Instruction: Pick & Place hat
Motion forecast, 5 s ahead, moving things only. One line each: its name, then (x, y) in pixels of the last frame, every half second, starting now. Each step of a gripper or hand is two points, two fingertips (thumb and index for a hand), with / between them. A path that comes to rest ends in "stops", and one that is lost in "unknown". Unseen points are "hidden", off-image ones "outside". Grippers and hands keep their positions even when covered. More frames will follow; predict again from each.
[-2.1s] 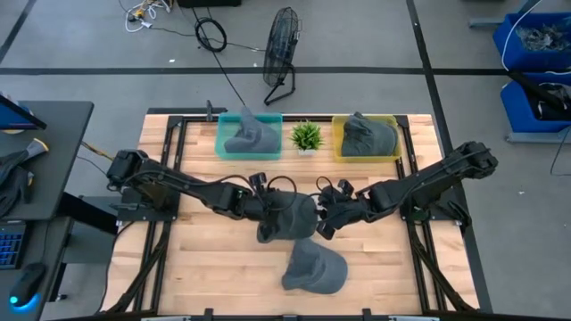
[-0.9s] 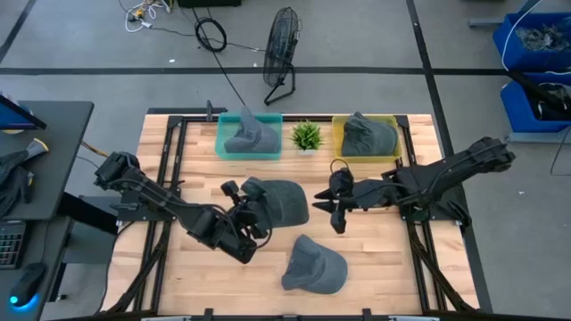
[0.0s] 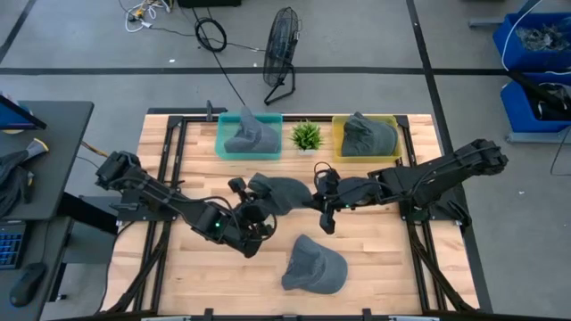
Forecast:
dark grey cap: (280, 195) (294, 183) (315, 167) (341, 148) (367, 130) (361, 128) (364, 128) stops
robot's left gripper: (271, 190)/(271, 191) (273, 182)/(277, 190) (273, 180)/(277, 189) (273, 180)/(277, 189) (273, 180)/(278, 189) (273, 178)/(278, 188) (273, 178)/(278, 188) (274, 183)/(278, 193) stops
robot's right gripper: (303, 203)/(303, 201) (313, 194)/(313, 193) (347, 166)/(348, 166) (393, 141)/(393, 141) (381, 149)/(382, 149) (363, 151)/(363, 150) (375, 142)/(376, 142) (379, 139)/(381, 138) (387, 126)/(394, 124) (383, 128)/(384, 127) (370, 122)/(370, 121)

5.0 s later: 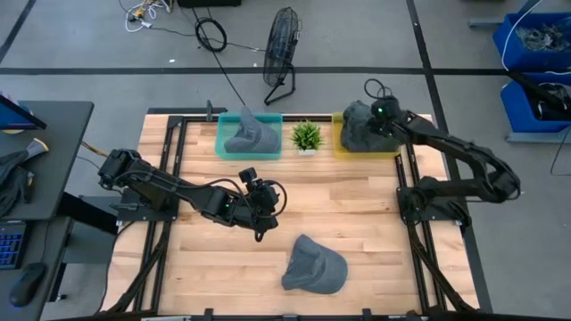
blue-grey cap: (314, 267) (314, 267) (314, 267) (314, 267) (314, 267) (314, 267) (314, 267) (313, 265) (303, 250) (289, 230) (283, 219)
robot's left gripper: (274, 183)/(279, 193) (274, 183)/(279, 193) (274, 182)/(279, 193) (275, 185)/(279, 195) (278, 224)/(279, 235) (273, 238)/(273, 250) (275, 232)/(276, 244) (276, 230)/(277, 241) (281, 241)/(282, 252) (280, 235)/(278, 247) (276, 221)/(276, 232)
robot's right gripper: (370, 122)/(370, 121) (362, 138)/(362, 138) (361, 144)/(361, 144) (368, 127)/(368, 127) (354, 158)/(354, 158) (335, 242)/(334, 241) (326, 279)/(321, 269) (320, 276)/(314, 267) (308, 255)/(307, 253) (289, 231)/(289, 231) (281, 227)/(280, 227)

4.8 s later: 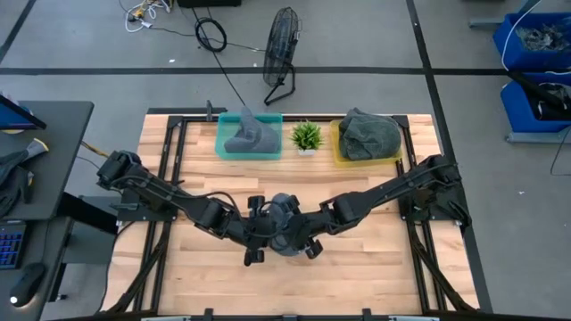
blue-grey cap: (285, 226) (278, 210) (266, 178) (257, 151) (252, 133) (250, 132) stops
robot's left gripper: (276, 224)/(275, 235) (277, 219)/(277, 224) (271, 207)/(271, 207) (247, 154)/(247, 154) (254, 139)/(254, 139) (251, 139)/(251, 139) (246, 139)/(248, 141) (239, 126)/(244, 131) (222, 130)/(226, 137) (210, 145)/(213, 152) (215, 152)/(218, 158)
robot's right gripper: (284, 230)/(283, 230) (280, 217)/(279, 217) (291, 211)/(289, 204) (324, 208)/(324, 201) (342, 199)/(343, 194) (333, 192)/(333, 189) (332, 189)/(332, 186) (346, 169)/(347, 165) (360, 160)/(360, 157) (374, 168)/(374, 165) (375, 173)/(375, 171)

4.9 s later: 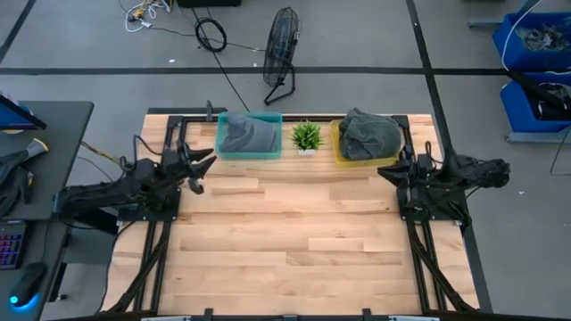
robot's right gripper: (378, 172)/(378, 169) (368, 179)/(368, 176) (363, 183)/(362, 180) (361, 182)/(361, 179) (363, 181)/(363, 178) (358, 188)/(358, 185) stops

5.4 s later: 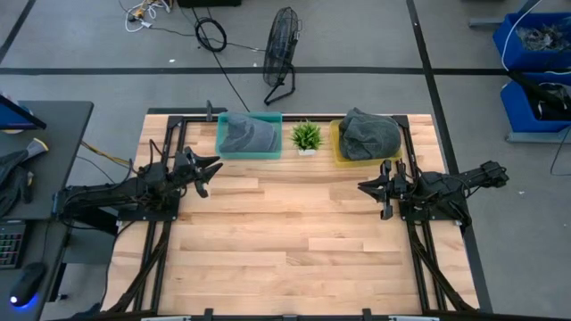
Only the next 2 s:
human hand: outside (4, 284)/(22, 283) (5, 289)/(22, 273) stops

